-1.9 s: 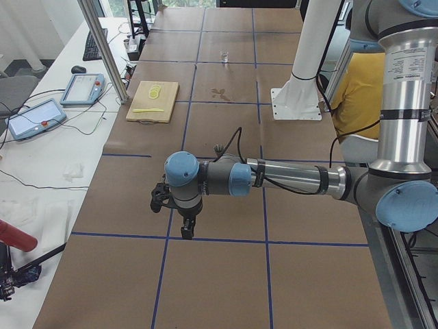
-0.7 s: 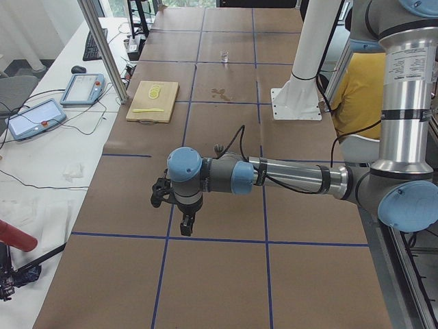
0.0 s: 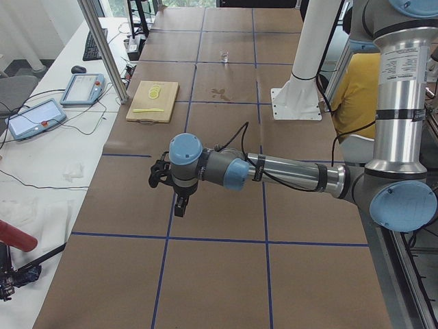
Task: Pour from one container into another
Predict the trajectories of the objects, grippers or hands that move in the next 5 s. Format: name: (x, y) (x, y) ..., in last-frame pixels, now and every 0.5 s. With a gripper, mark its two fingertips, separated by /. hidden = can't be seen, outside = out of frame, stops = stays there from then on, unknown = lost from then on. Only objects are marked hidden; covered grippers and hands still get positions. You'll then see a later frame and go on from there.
robot's left gripper: (182, 214)/(189, 192) (182, 183)/(190, 163) (196, 155)/(201, 137) (222, 152)/(225, 136) (234, 157)/(234, 141) (236, 163)/(235, 148) (232, 163)/(232, 151) (229, 165)/(229, 152) (227, 166)/(227, 153) (225, 165)/(225, 152) (223, 164)/(224, 151)

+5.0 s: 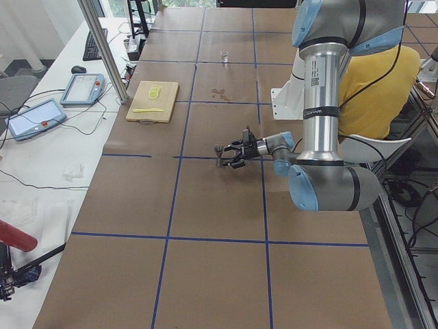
metal jigger: (219, 156) (219, 156) (219, 156) (219, 156) (218, 152) (217, 146) (216, 134) (215, 119) (214, 105) (211, 98) (208, 91)
robot's left gripper: (223, 164)/(224, 151) (219, 165)/(219, 152) (215, 166)/(215, 153) (212, 163)/(212, 152) (210, 165)/(211, 159) (210, 156)/(211, 153) (210, 142)/(211, 139) (212, 126)/(213, 123) (205, 108)/(207, 106) (202, 101)/(204, 99) (201, 95)/(203, 93)
robot's right gripper: (223, 11)/(221, 7) (223, 11)/(221, 7) (223, 11)/(221, 7) (223, 11)/(221, 7) (222, 11)/(220, 6) (222, 11)/(220, 6) (222, 10)/(219, 6) (219, 9)/(215, 4) (217, 8)/(213, 4) (216, 11)/(212, 7) (216, 15)/(213, 12)

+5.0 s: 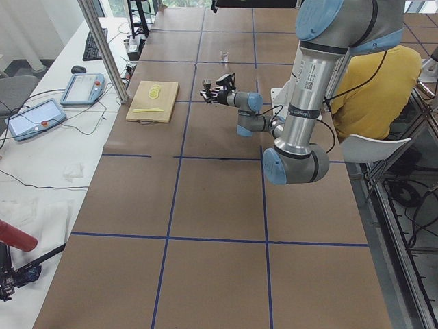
robot's right gripper: (216, 15)/(213, 13) (217, 28)/(216, 24) (221, 39)/(221, 33) (230, 48)/(229, 41) (232, 54)/(232, 47) (231, 59)/(231, 52) (231, 61)/(231, 53) (231, 62)/(231, 54) (229, 63)/(229, 55) (226, 62)/(227, 54) (225, 62)/(226, 55)

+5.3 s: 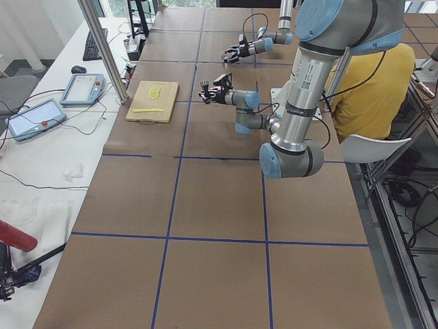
robot's left gripper: (200, 95)/(202, 93) (200, 95)/(202, 94) (200, 95)/(202, 94) (200, 96)/(203, 94) (200, 96)/(203, 94) (200, 95)/(203, 94) (200, 95)/(203, 93) (201, 95)/(203, 93) (201, 95)/(203, 93) (203, 93)/(205, 92) (208, 93)/(211, 91)
robot's right gripper: (224, 63)/(225, 55) (224, 63)/(225, 56) (223, 63)/(224, 56) (223, 64)/(224, 56) (222, 64)/(224, 57) (221, 63)/(222, 59) (220, 63)/(221, 58) (218, 64)/(218, 60) stops

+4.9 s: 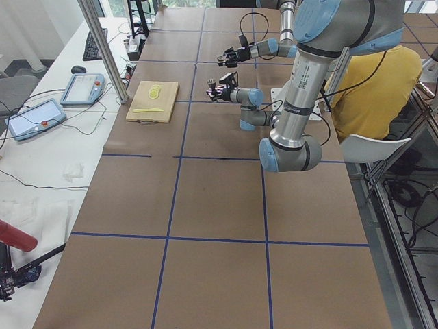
metal jigger: (212, 89) (215, 88) (218, 87) (221, 85) (223, 84) (225, 82) (226, 81) stops
robot's left gripper: (207, 93)/(209, 92) (211, 91)/(214, 89) (214, 88)/(217, 87) (217, 88)/(220, 87) (220, 85)/(223, 84) (221, 83)/(223, 82) (221, 83)/(224, 82) stops

